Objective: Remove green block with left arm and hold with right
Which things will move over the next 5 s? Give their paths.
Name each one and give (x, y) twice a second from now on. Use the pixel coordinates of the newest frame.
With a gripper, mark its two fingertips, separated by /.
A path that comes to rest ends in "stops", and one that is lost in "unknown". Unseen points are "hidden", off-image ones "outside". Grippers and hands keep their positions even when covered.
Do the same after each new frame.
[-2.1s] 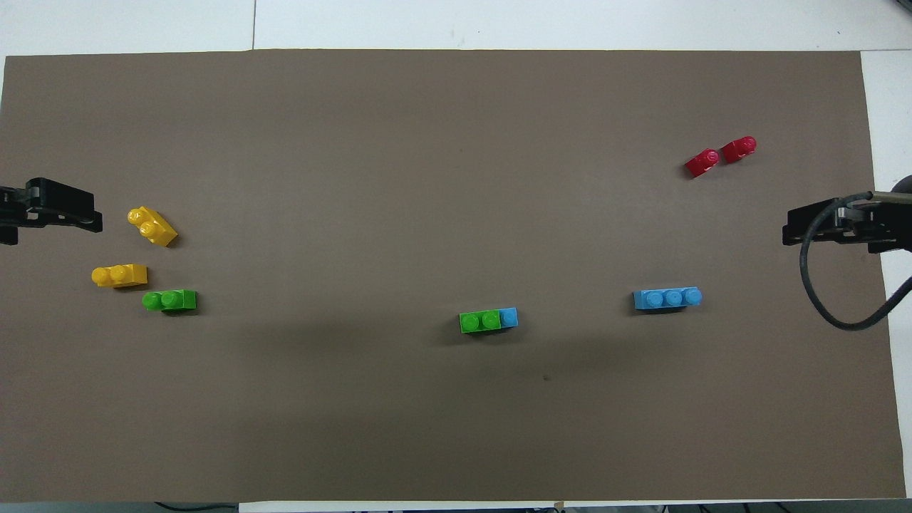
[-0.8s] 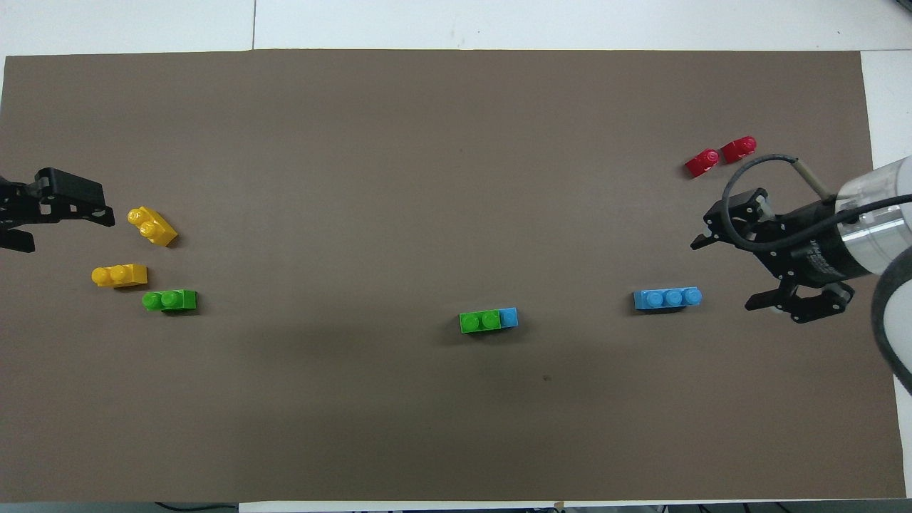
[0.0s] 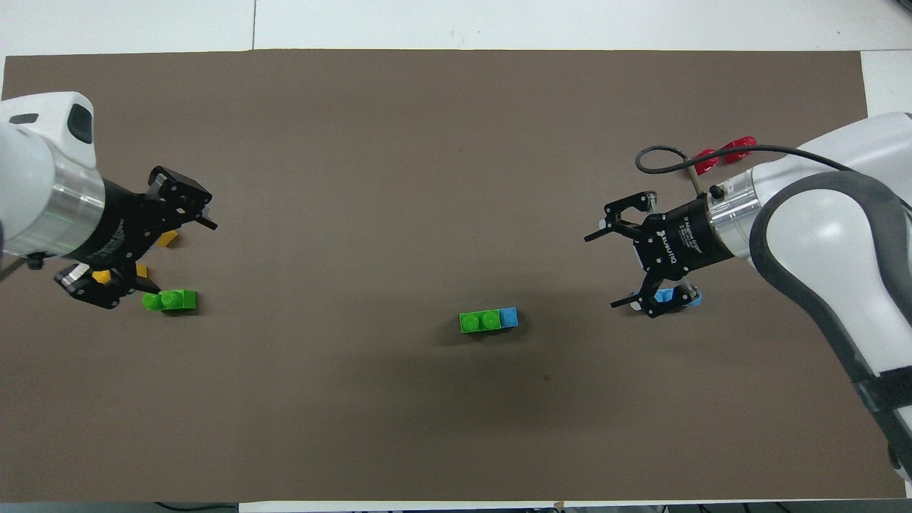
robot's left gripper: (207, 224)/(155, 283) (309, 251)/(290, 322) (380, 287)/(377, 356) (427, 295)/(431, 358) (434, 293)/(442, 353) (445, 294)/(460, 350) (448, 288)/(464, 342) (461, 296)/(476, 346) stops
robot's right gripper: (614, 299)/(589, 240) (562, 298)/(548, 241) (567, 301)/(557, 245) (559, 314)/(551, 260) (537, 329)/(528, 275) (531, 341)/(521, 288) (523, 338)/(517, 287) (518, 335)/(513, 284) (509, 333)/(506, 283) (506, 329)/(503, 287) (503, 317)/(501, 299)

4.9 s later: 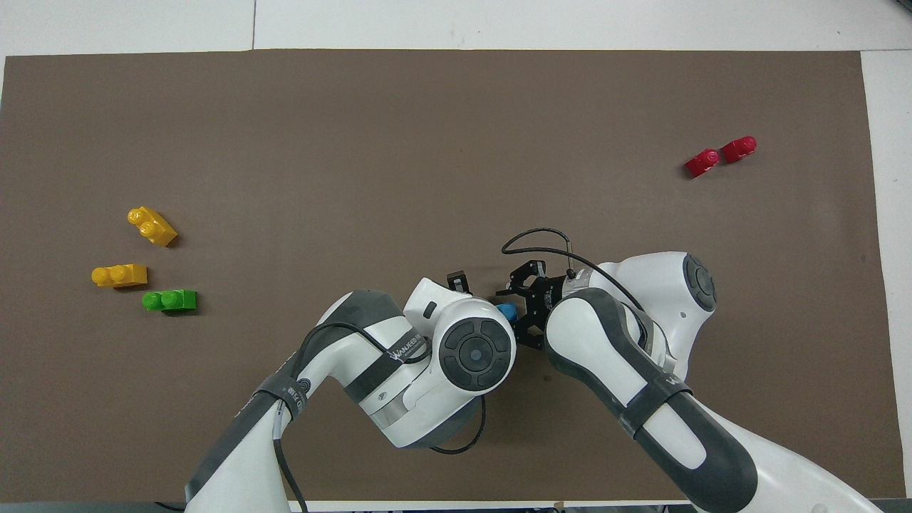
green block: hidden hidden hidden hidden hidden (259, 255) (238, 259) (236, 254) stops
long blue block: (486, 316) (483, 314) (482, 313) (480, 313) (499, 301) (579, 252) (617, 223) (649, 223) stops
robot's left gripper: (460, 290)/(474, 340) (460, 292)/(473, 336) (463, 303)/(468, 322) (457, 300)/(462, 321) (381, 280)/(385, 304) (265, 241)/(259, 263) (234, 243)/(224, 262) (237, 238)/(226, 254) (240, 237)/(228, 252) (235, 220)/(203, 259) (212, 199)/(171, 237)
robot's right gripper: (503, 317)/(501, 299) (502, 317)/(500, 299) (497, 317)/(494, 299) (495, 317)/(492, 298) (495, 316)/(492, 298) (591, 258)/(585, 237) (647, 221)/(641, 201) (668, 224)/(661, 207) (671, 224)/(664, 207) (671, 227)/(665, 209) (682, 235)/(667, 193)

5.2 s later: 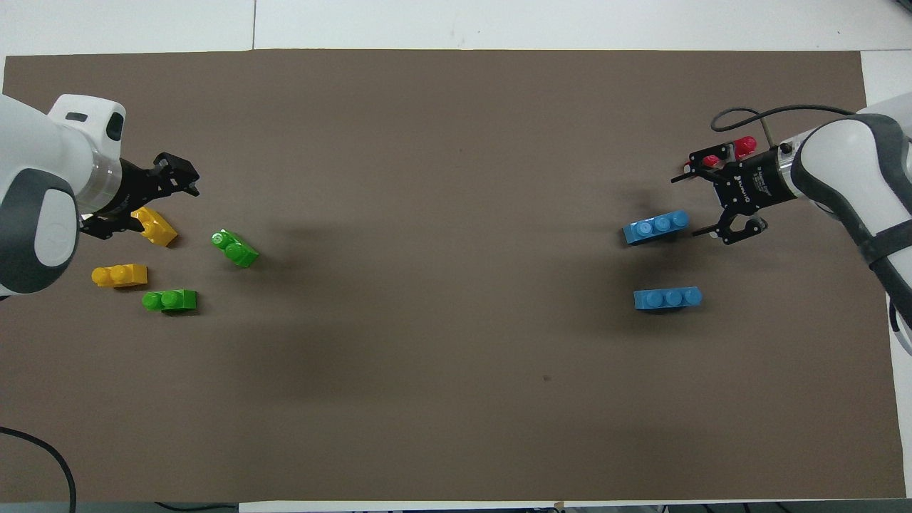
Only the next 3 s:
robot's left gripper: (189, 189)/(139, 223) (145, 194)/(76, 214) (107, 220)/(27, 238) (87, 229)/(2, 240) stops
robot's right gripper: (697, 227)/(677, 179) (746, 224)/(710, 170) (819, 243)/(750, 214) (909, 266)/(821, 266) (909, 258)/(823, 256) (889, 254)/(807, 250) (892, 252)/(810, 247)

